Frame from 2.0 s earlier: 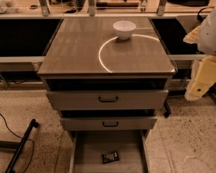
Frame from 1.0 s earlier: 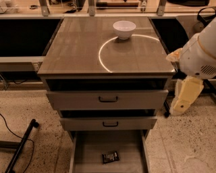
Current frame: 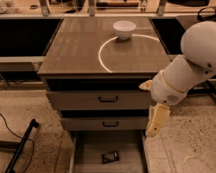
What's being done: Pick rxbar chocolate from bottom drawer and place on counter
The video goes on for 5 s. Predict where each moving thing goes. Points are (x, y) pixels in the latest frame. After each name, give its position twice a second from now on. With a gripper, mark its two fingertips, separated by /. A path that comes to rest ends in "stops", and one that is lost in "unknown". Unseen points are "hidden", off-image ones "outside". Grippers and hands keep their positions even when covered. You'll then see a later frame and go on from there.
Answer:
robot gripper: (140, 87)/(149, 135) (132, 97)/(141, 144) (127, 106)/(136, 150) (125, 110)/(133, 153) (122, 115)/(130, 156) (119, 120)/(128, 159) (117, 123)/(127, 161) (117, 126)/(127, 163) (117, 132)/(128, 166) (116, 138)/(127, 170) (115, 143)/(123, 172)

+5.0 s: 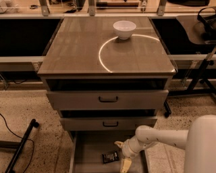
robot gripper: (115, 143)/(123, 172) (115, 142)/(122, 172) (115, 142)/(122, 171) (115, 141)/(120, 170) (114, 140)/(118, 168) (112, 140)/(116, 168) (111, 142)/(114, 169) (109, 143)/(113, 169) (109, 146)/(111, 168) (109, 147)/(110, 165) (108, 150)/(109, 160)

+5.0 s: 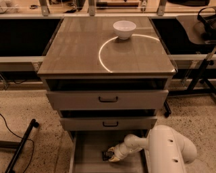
black rxbar chocolate bar: (110, 155) (112, 155) (114, 156) (115, 157) (116, 156) (118, 155) (120, 154) (124, 147) (129, 136) (133, 127) (136, 122)
robot gripper: (108, 150)/(109, 160) (109, 150)/(111, 160) (112, 151)/(114, 162) (112, 151)/(116, 162) (113, 150)/(117, 162) (116, 149)/(120, 162) (117, 148)/(122, 161) (121, 141)/(126, 154) (125, 129)/(130, 143) (129, 120)/(134, 134) (131, 115)/(135, 129)

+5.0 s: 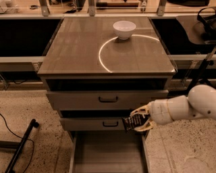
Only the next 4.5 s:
black rxbar chocolate bar: (136, 122) (140, 103) (143, 83) (141, 77) (136, 60) (132, 49) (126, 43) (125, 41) (124, 39) (123, 38)
robot gripper: (131, 115)/(135, 129) (135, 96)/(140, 111) (138, 75)/(142, 91) (137, 69)/(140, 86) (133, 51)/(137, 69) (129, 41)/(130, 57) (124, 35)/(124, 50) (124, 34)/(123, 48) (123, 33)/(122, 45) (123, 32)/(121, 44)

